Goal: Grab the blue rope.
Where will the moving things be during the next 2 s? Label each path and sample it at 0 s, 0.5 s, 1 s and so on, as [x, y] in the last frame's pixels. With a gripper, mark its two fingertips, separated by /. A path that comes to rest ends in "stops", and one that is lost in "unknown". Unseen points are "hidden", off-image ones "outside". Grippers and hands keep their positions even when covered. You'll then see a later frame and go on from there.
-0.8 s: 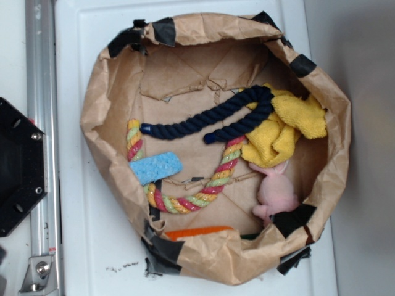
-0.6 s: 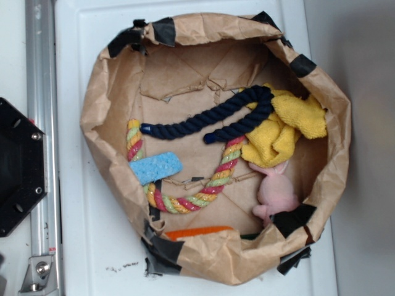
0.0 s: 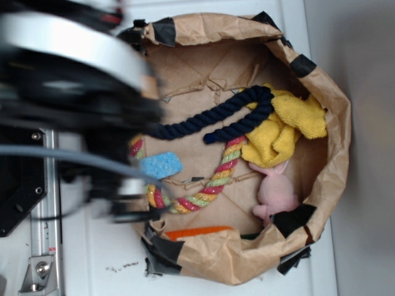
dark blue rope: [217, 117] [217, 117] hidden hidden [217, 79]
black robot gripper: [133, 157]/[133, 108] [213, 141]/[213, 99] [211, 128]/[211, 104] [213, 111]/[212, 91] [215, 94]/[213, 78]

